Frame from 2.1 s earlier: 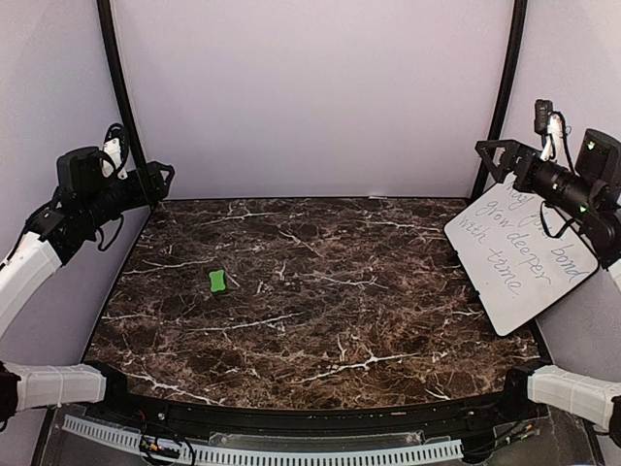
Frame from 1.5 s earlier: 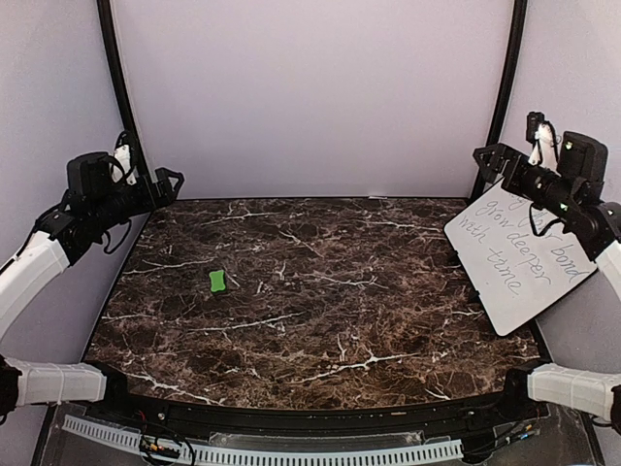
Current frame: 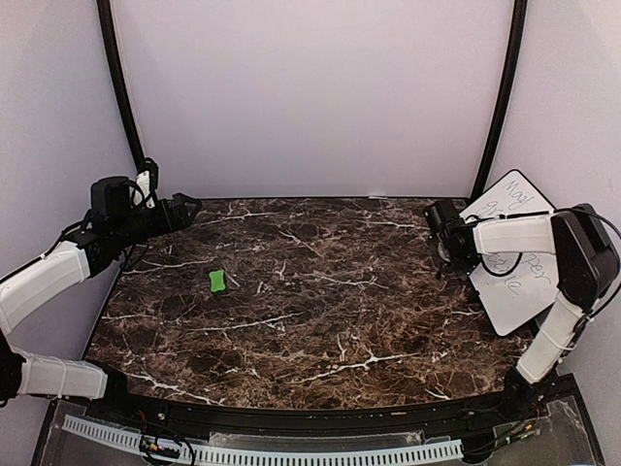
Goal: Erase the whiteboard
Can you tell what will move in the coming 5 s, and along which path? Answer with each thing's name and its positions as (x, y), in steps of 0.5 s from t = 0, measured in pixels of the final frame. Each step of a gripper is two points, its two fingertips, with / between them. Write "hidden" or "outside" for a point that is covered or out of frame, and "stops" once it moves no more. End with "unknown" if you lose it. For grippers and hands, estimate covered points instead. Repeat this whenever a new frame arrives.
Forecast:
whiteboard with handwriting: (515, 249) (515, 249) (515, 249) (515, 249) (515, 249) (515, 249) (515, 249) (515, 249) (516, 249) (516, 247) (507, 239)
robot's right gripper: (440, 241)/(466, 263) (437, 240)/(457, 261) (440, 243)/(457, 261) (448, 244)/(462, 260) (444, 245)/(457, 260) (444, 248)/(453, 258) (445, 252)/(450, 257) (439, 250)/(448, 259) (447, 243)/(458, 256) (452, 250)/(456, 256) (450, 255)/(452, 257)

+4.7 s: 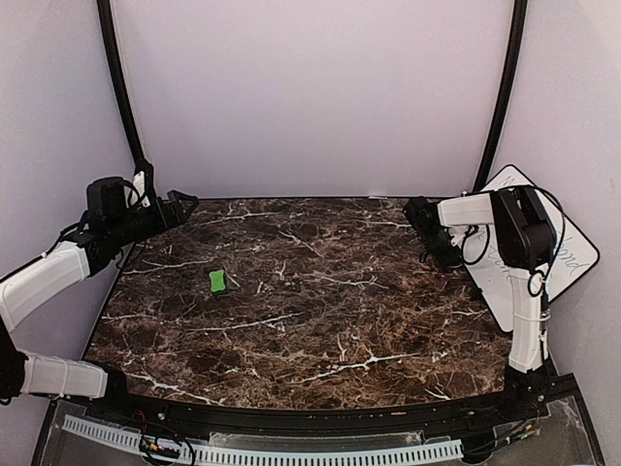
whiteboard with handwriting: (515, 244) (499, 234) (469, 225) (433, 217) (397, 212) (372, 209) (363, 208) stops
robot's left gripper: (174, 212)/(197, 200) (173, 211)/(196, 199) (172, 211)/(195, 199) (170, 210)/(193, 198) (169, 209)/(192, 197) (169, 209)/(192, 197) (168, 209)/(191, 197) (169, 229)/(197, 213) (191, 269)/(222, 257) (204, 281)/(228, 274) (207, 284)/(228, 278)
robot's right gripper: (453, 254)/(455, 257) (438, 256)/(440, 258) (411, 257)/(414, 259) (378, 263)/(381, 264) (346, 263)/(350, 264) (325, 265)/(329, 265) (311, 266)/(325, 268) (304, 270)/(328, 270) (315, 264)/(341, 262) (326, 269)/(352, 266) (327, 270)/(353, 269)

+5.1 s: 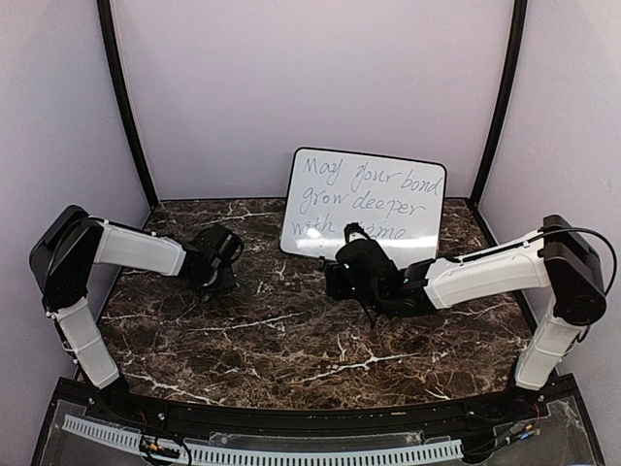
green eraser: (217, 282) (217, 282) (217, 282) hidden hidden hidden (232, 222) (245, 218) (248, 219) (244, 222) (234, 218)
robot's left gripper: (208, 283)/(227, 278) (209, 281)/(226, 276) (210, 277)/(225, 273) (209, 279)/(224, 275) (210, 279)/(223, 275) (213, 277)/(223, 274) (230, 221)/(239, 218) (247, 206)/(254, 207) (251, 210)/(256, 214) (247, 218)/(252, 222) (237, 209)/(243, 212)
robot's right gripper: (327, 270)/(352, 269) (325, 272)/(351, 270) (323, 275)/(348, 273) (322, 274)/(347, 273) (322, 276)/(347, 274) (322, 276)/(350, 274) (334, 262)/(376, 257) (363, 246)/(404, 244) (375, 258)/(414, 258) (369, 264)/(401, 268) (366, 269)/(391, 274)

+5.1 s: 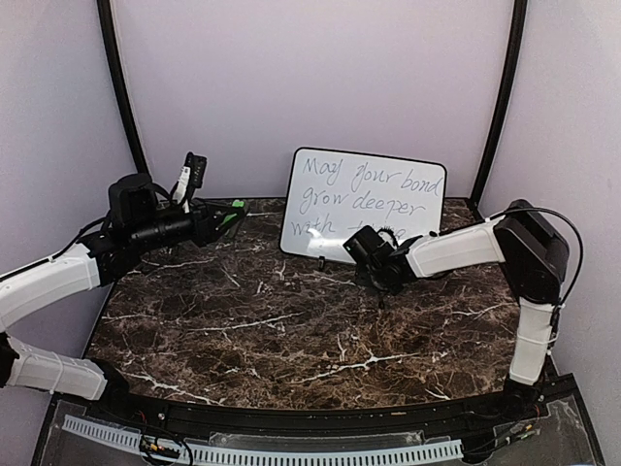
whiteboard with handwriting: (363, 209) (363, 209) (363, 209) (363, 214) (358, 229) (354, 237) (353, 239) (353, 239) (353, 239) (352, 240) (351, 244)
robot's left gripper: (236, 208)/(242, 211) (232, 205)/(237, 207) (230, 204)/(236, 205) (230, 203)/(235, 205) (229, 203)/(234, 204) (225, 201)/(231, 202) stops
robot's right gripper: (365, 270)/(390, 274) (369, 272)/(385, 274) (376, 272)/(381, 272) (373, 280)/(376, 280) (364, 307)/(368, 308) (335, 301)/(375, 300) (399, 216)/(437, 219) (433, 241)/(463, 247) (430, 232)/(453, 241) (421, 235)/(432, 239) (421, 253)/(428, 254)

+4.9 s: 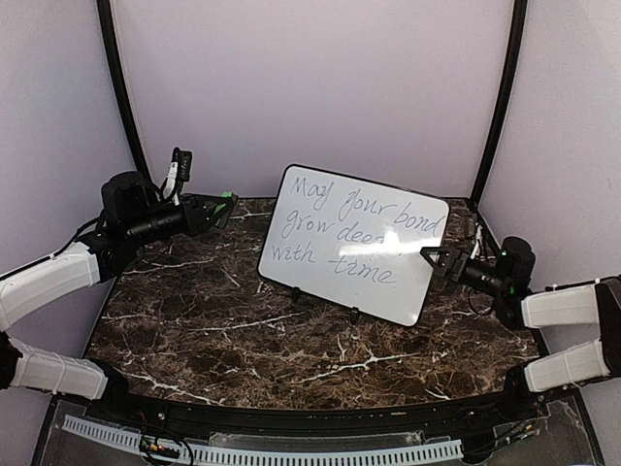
whiteboard with handwriting: (351, 243) (350, 250) (351, 250) (351, 250) (351, 250) (351, 250) (351, 250) (351, 250) (346, 250) stops
green eraser: (224, 209) (224, 209) (224, 209) (224, 209) (224, 208) (223, 208) (223, 208) (223, 208) (225, 210) (240, 192) (257, 177)
robot's left gripper: (224, 201)/(230, 201) (224, 201)/(230, 202) (224, 201)/(230, 202) (225, 201)/(231, 202) (224, 199)/(229, 200) (224, 200)/(230, 200) (224, 200)/(230, 200) (224, 200)/(230, 200) (225, 201)/(231, 202) (236, 182)/(243, 182) (264, 172)/(272, 174)
robot's right gripper: (422, 250)/(430, 252) (408, 269)/(416, 267) (413, 252)/(436, 254) (422, 211)/(446, 216) (418, 212)/(432, 216) (420, 212)/(427, 216) (420, 215)/(422, 216) (420, 215)/(420, 216) (414, 216)/(414, 216) (409, 219)/(409, 219) (408, 216)/(408, 216)

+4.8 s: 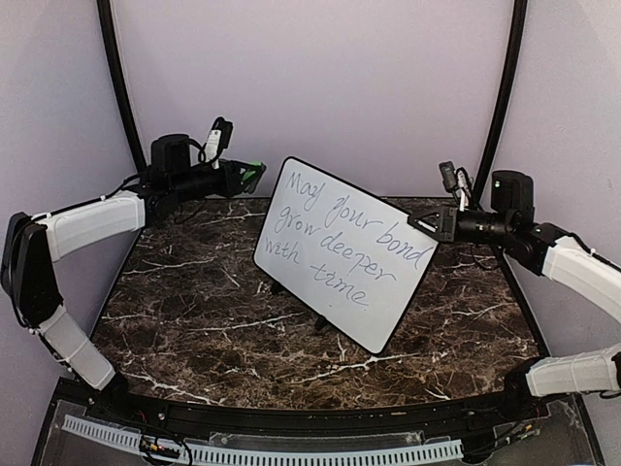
green eraser: (252, 177) (263, 176) (274, 176) (284, 176) (286, 181) (286, 198) (287, 192) (287, 183) (285, 192) (290, 181) (287, 202)
robot's left gripper: (253, 169)/(261, 170) (268, 172)/(275, 175) (274, 181)/(281, 185) (284, 167)/(290, 172) (287, 175)/(294, 180) (287, 193)/(293, 198) (290, 171)/(296, 175) (289, 174)/(295, 178) (286, 189)/(292, 192) (292, 173)/(297, 176) (288, 197)/(294, 200)

